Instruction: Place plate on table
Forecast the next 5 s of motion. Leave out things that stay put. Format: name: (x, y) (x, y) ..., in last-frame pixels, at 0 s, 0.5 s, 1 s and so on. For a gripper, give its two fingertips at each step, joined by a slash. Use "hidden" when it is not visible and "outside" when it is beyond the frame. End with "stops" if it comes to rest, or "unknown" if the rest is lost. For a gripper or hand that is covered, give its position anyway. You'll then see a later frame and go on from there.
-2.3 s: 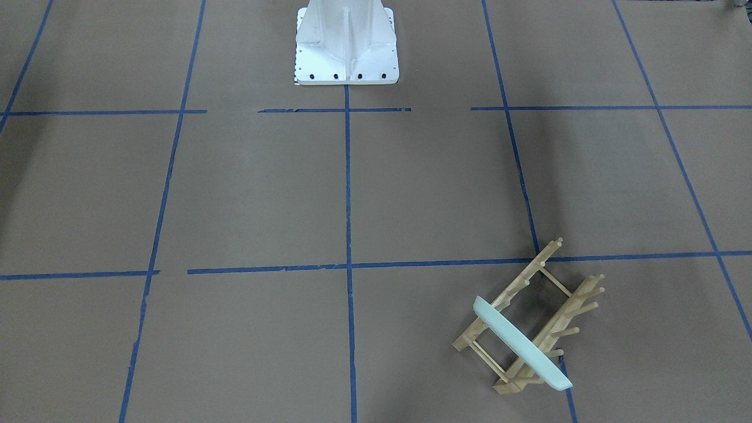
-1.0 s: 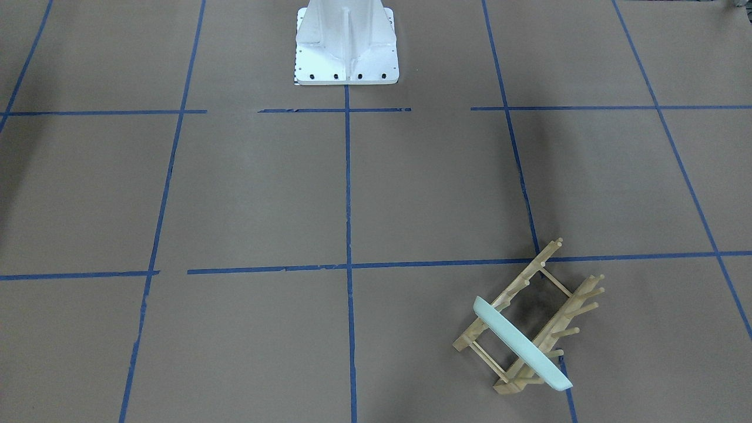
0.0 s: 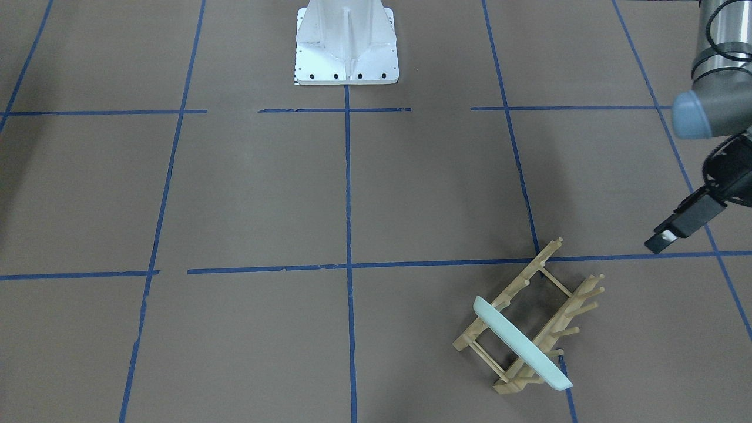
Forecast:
light green plate: (522, 343) (522, 343) (522, 343) (522, 343) (522, 343) (526, 317) (531, 289) (492, 244) (454, 199) (427, 166) (431, 165)
robot's left gripper: (659, 237)/(651, 249) (567, 284)/(561, 302) (533, 318)/(526, 342) (529, 333)/(523, 352) (524, 340)/(518, 355) (520, 350)/(520, 351) (530, 288)/(530, 289) (447, 225)/(446, 225) (407, 194)/(406, 194) (397, 185)/(396, 186) (407, 188)/(403, 190)

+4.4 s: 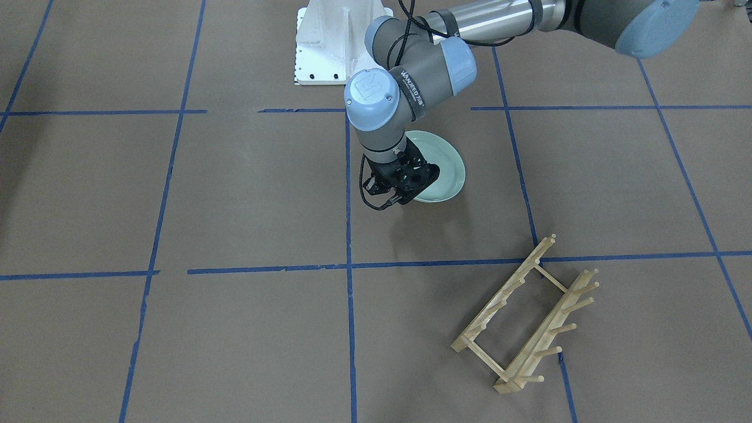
robot's left gripper: (397, 187)/(396, 188) (402, 184)/(401, 186) (433, 191)/(406, 203) (607, 222)/(550, 233) outside outside outside outside outside stops

